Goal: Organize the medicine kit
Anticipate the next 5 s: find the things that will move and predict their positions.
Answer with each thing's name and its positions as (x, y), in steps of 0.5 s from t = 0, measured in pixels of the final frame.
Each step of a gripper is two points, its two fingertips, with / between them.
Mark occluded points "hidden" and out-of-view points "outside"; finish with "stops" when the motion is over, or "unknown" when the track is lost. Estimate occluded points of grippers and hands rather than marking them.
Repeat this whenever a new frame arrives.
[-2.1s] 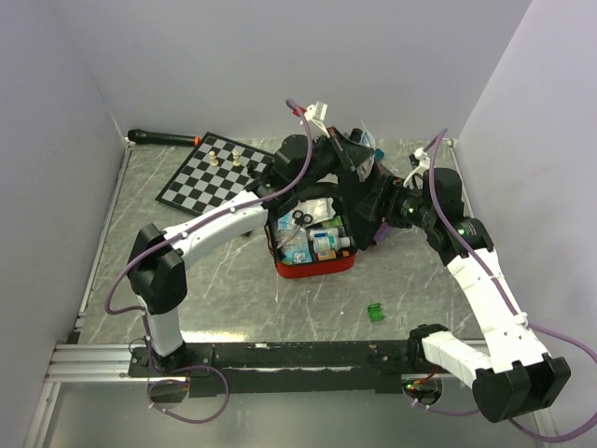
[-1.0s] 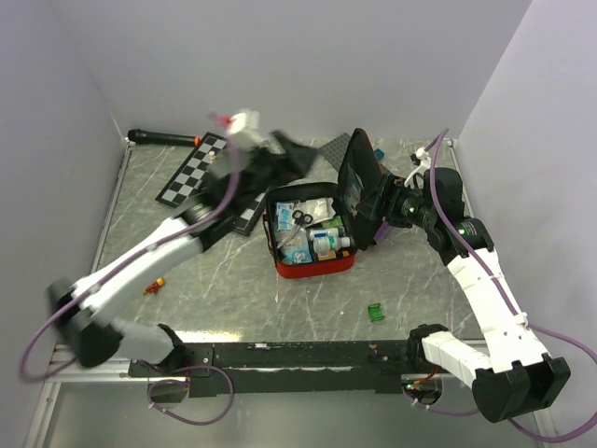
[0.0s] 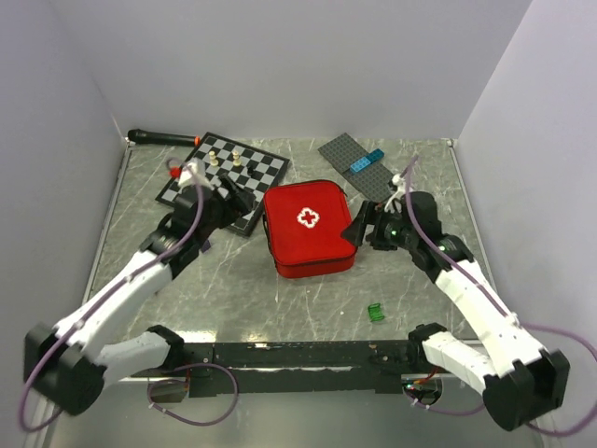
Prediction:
red first aid case: (310, 229) (310, 229) (302, 229) (296, 231) (292, 233) (291, 234) (296, 238) (303, 238) (299, 237) stops
robot's left gripper: (229, 207)/(252, 195) (236, 221)/(257, 210) (230, 237)/(250, 225) (217, 241)/(238, 230) (239, 269)/(254, 264) (245, 285)/(261, 281) (245, 284)/(263, 279) (240, 255)/(258, 249) (222, 238)/(242, 228) (219, 229)/(238, 218) (220, 216)/(238, 205)
robot's right gripper: (342, 233)/(366, 237) (341, 230)/(364, 240) (327, 233)/(348, 240) (328, 223)/(353, 228) (320, 164)/(340, 173) (307, 185)/(323, 193) (320, 209)/(337, 216) (333, 243)/(353, 246) (326, 257)/(348, 258) (327, 238)/(349, 244) (333, 239)/(358, 241)

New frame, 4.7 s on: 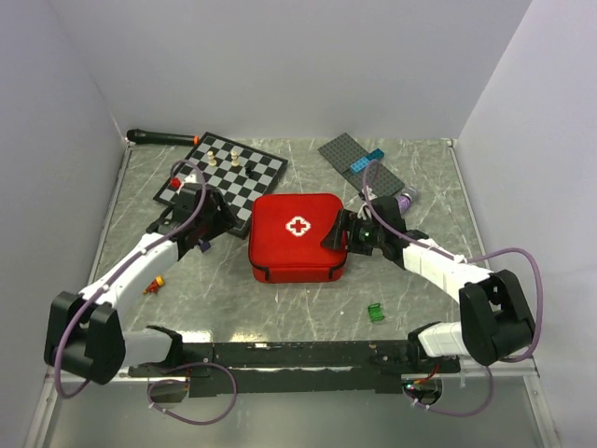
robot's left gripper: (218, 230)/(238, 219) (224, 214)/(242, 203) (222, 226)/(240, 215) (240, 215)/(257, 205) (279, 227)/(297, 219) (275, 236)/(293, 228) (274, 237)/(293, 230) (271, 240)/(290, 233) (271, 240)/(290, 233) (264, 239)/(283, 232) (239, 247)/(259, 237)
robot's right gripper: (321, 243)/(343, 247) (337, 241)/(362, 243) (313, 259)/(338, 260) (321, 267)/(348, 262) (317, 275)/(345, 269) (333, 273)/(361, 268) (331, 273)/(354, 267) (323, 276)/(338, 270) (329, 276)/(334, 274) (331, 276)/(334, 275) (322, 284)/(322, 284)

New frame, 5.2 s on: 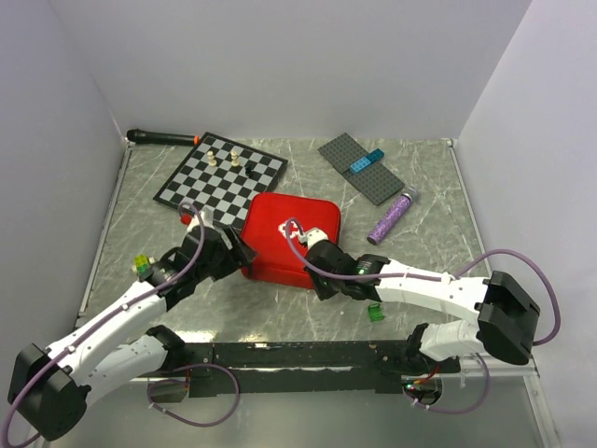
red first aid case: (290, 240) (293, 239) (306, 233) (312, 229) (316, 222) (318, 218) (317, 224) (316, 235) (318, 236) (321, 233) (323, 231)
robot's left gripper: (236, 264)/(256, 253) (242, 263)/(261, 252) (252, 242)/(256, 240) (260, 229)/(261, 228) (261, 219)/(262, 219) (263, 214)/(264, 214) (240, 213)/(241, 213) (267, 227)/(282, 223) (298, 237)/(299, 237) stops
robot's right gripper: (316, 287)/(316, 287) (319, 287)/(319, 287) (326, 286)/(326, 286) (329, 283)/(329, 283) (333, 279)/(333, 279) (340, 267)/(340, 267) (330, 281)/(330, 281) (310, 294)/(310, 294) (318, 292)/(318, 292) (357, 269)/(357, 269) (368, 259)/(368, 259)

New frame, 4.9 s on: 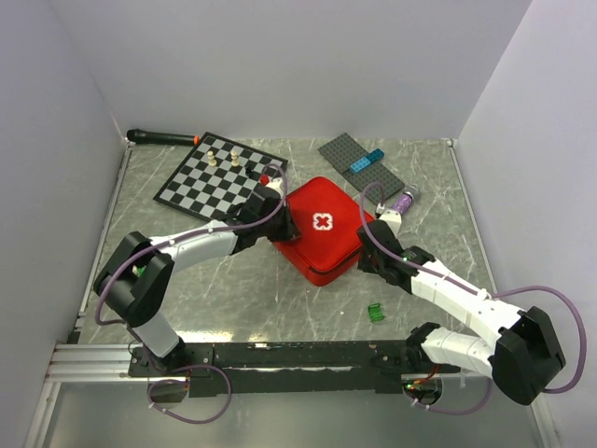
red first aid case: (323, 231) (323, 231) (320, 233) (316, 237) (309, 240) (305, 238) (305, 236) (307, 232) (306, 227) (306, 224) (309, 221)
robot's left gripper: (298, 234)/(298, 234) (290, 237)/(290, 237) (261, 248)/(281, 244) (288, 283)/(315, 285) (271, 283)/(298, 279) (259, 277)/(284, 270) (263, 272)/(279, 267) (269, 257)/(269, 257) (265, 251)/(266, 251) (256, 232)/(256, 232) (258, 213)/(258, 213)
robot's right gripper: (367, 260)/(367, 260) (378, 247)/(378, 247) (375, 249)/(375, 249) (366, 266)/(366, 266) (349, 280)/(349, 280) (341, 281)/(341, 281) (340, 281)/(340, 281) (353, 270)/(353, 270) (356, 258)/(356, 258) (343, 269)/(343, 269) (334, 266)/(334, 266)

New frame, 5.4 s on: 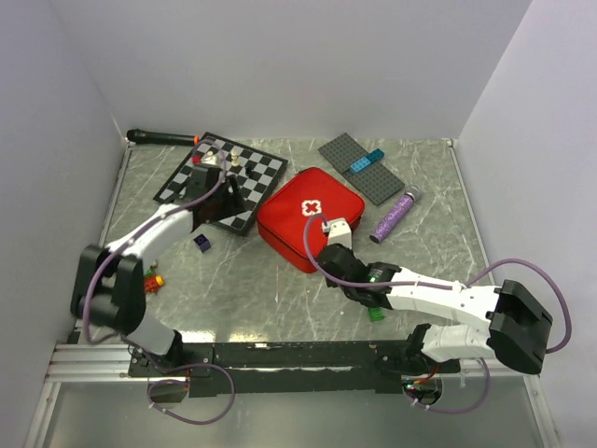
red first aid case: (311, 219) (314, 218) (320, 214) (323, 212) (323, 212) (321, 214) (319, 216) stops
robot's left gripper: (227, 215)/(249, 208) (276, 232)/(301, 226) (288, 225)/(303, 222) (262, 233)/(284, 227) (279, 204)/(300, 198) (286, 212)/(303, 208) (273, 223)/(282, 221) (276, 223)/(276, 223) (277, 223)/(277, 223) (276, 221)/(280, 220) (274, 255)/(295, 255)
robot's right gripper: (331, 266)/(331, 266) (331, 266)/(331, 266) (342, 257)/(342, 257) (337, 259)/(337, 259) (337, 259)/(337, 259) (336, 261)/(336, 261) (326, 267)/(326, 267) (364, 238)/(364, 238) (375, 217)/(375, 217) (374, 213)/(374, 213) (374, 218)/(374, 218)

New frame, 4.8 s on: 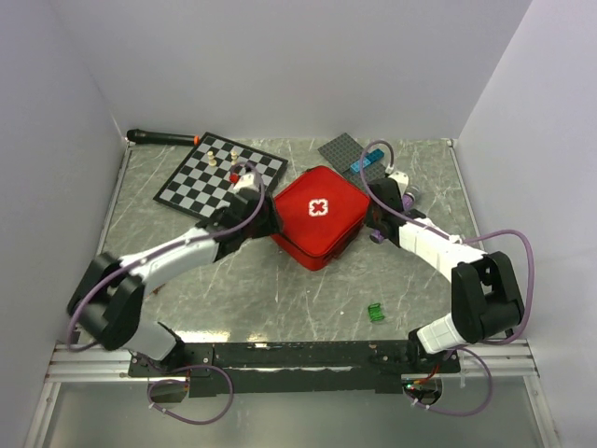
red first aid case: (318, 217) (315, 218) (310, 221) (303, 224) (300, 225) (300, 225) (300, 225) (300, 226) (300, 228) (298, 230) (298, 232)
robot's left gripper: (265, 227)/(283, 224) (293, 266)/(315, 269) (290, 258)/(318, 258) (252, 279)/(277, 273) (284, 279)/(308, 268) (280, 279)/(298, 258) (288, 271)/(295, 260) (287, 265)/(287, 265) (284, 267)/(284, 267) (283, 269)/(283, 269) (280, 271)/(280, 271)
robot's right gripper: (374, 217)/(374, 217) (369, 227)/(369, 227) (361, 240)/(361, 240) (343, 257)/(343, 257) (342, 257)/(342, 257) (341, 259)/(341, 259) (339, 259)/(339, 259) (338, 266)/(338, 266) (353, 260)/(353, 260) (355, 237)/(355, 237) (356, 213)/(356, 213)

